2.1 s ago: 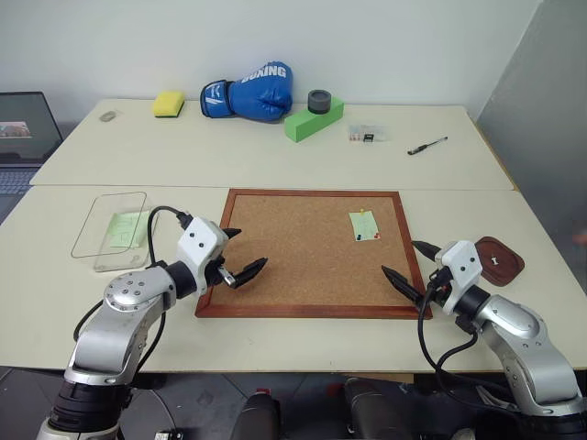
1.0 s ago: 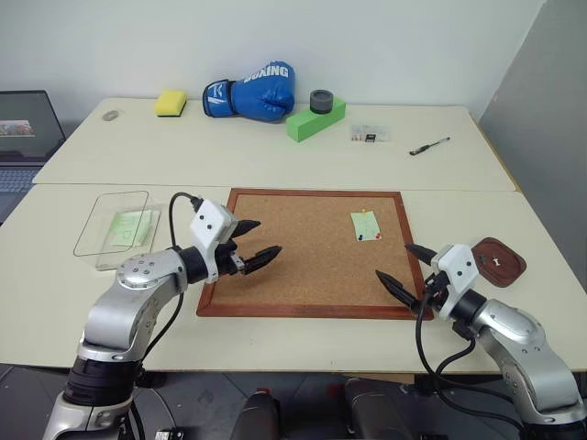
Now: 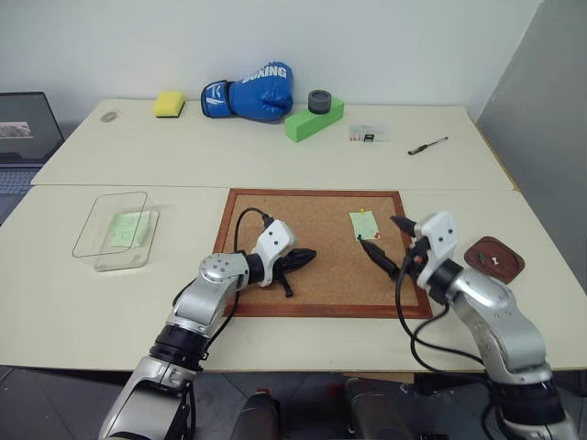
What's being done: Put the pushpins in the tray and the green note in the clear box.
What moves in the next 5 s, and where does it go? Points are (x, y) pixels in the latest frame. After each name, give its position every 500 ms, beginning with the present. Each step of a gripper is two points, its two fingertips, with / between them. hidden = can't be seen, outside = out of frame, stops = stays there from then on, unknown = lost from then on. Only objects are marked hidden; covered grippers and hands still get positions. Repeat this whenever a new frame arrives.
yellow pushpin: (362, 212) hidden hidden hidden hidden hidden hidden hidden hidden hidden (493, 265)
right gripper: (360, 239)/(390, 217) (354, 218)/(382, 204) (350, 211)/(371, 203) (354, 210)/(364, 207) (353, 197)/(357, 195) (390, 204)/(394, 202) (452, 231)/(456, 229) (489, 261)/(493, 258) (493, 261)/(507, 247) (437, 250)/(452, 239) (381, 238)/(397, 230)

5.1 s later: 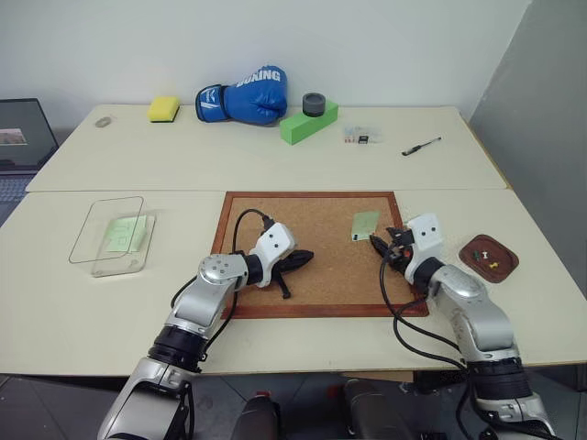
red pushpin: (373, 236) (373, 236) (373, 236) hidden hidden hidden hidden (484, 260) hidden hidden (487, 261)
right gripper: (370, 236)/(386, 228) (365, 235)/(378, 230) (367, 233)/(375, 230) (370, 227)/(372, 225) (395, 215)/(398, 213) (455, 242)/(457, 240) (485, 260)/(491, 255) (490, 260)/(501, 250) (451, 249)/(467, 231) (395, 244)/(410, 231) (351, 239)/(363, 231)

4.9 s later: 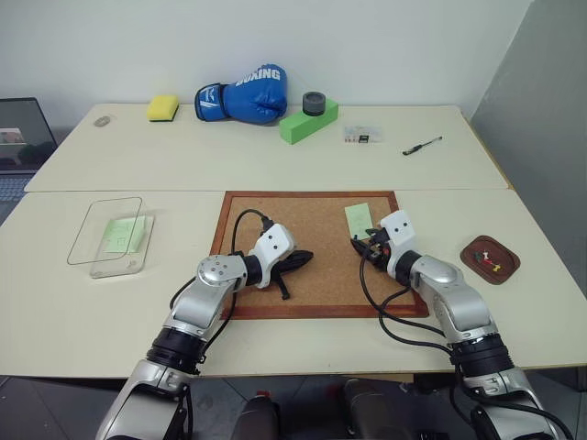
yellow pushpin: (496, 268) (496, 268) (496, 268) (498, 268) (505, 272) (507, 273) (507, 273) (504, 270) (504, 270) hidden hidden
red pushpin: (487, 261) (487, 261) (487, 261) (489, 262) (496, 265) (498, 267) (498, 267) (495, 264) (495, 264) hidden (490, 262)
green paper note: (359, 221) (361, 221) (364, 220) (357, 207) (347, 205) (342, 201) (342, 201) (336, 199) (333, 202) stops
left gripper: (314, 253)/(314, 255) (314, 253)/(314, 255) (309, 252)/(309, 254) (296, 236)/(298, 241) (315, 200)/(328, 218) (334, 192)/(346, 211) (348, 203)/(349, 205) (340, 205)/(340, 207) (336, 207)/(336, 209) stops
right gripper: (350, 239)/(365, 230) (351, 237)/(356, 234) (350, 233)/(354, 230) (344, 222)/(347, 219) (337, 221)/(338, 218) (333, 218)/(335, 215) (332, 217)/(334, 214) (329, 215)/(331, 212) (348, 211)/(350, 208) (408, 225)/(410, 222) (468, 255)/(471, 252)

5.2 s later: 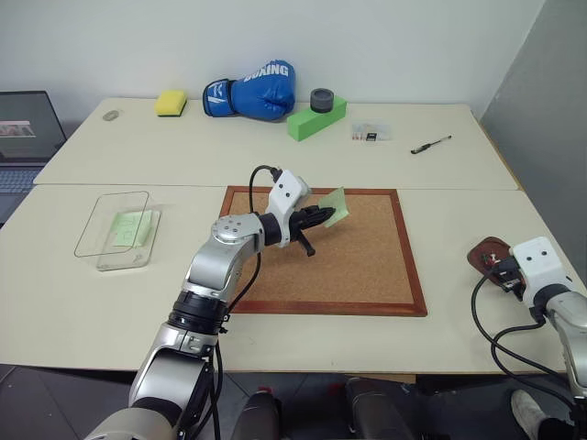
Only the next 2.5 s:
green paper note: (333, 207) (326, 206) (266, 197) (149, 200) (115, 217) (119, 225)
left gripper: (336, 209)/(336, 211) (328, 208)/(328, 210) (268, 198)/(268, 200) (151, 203)/(151, 204) (101, 213)/(113, 212) (144, 206)/(169, 212)
right gripper: (493, 267)/(495, 264) (491, 263)/(504, 251) (367, 226)/(382, 204) (305, 228)/(316, 203) (278, 228)/(287, 202) (281, 220)/(291, 194)

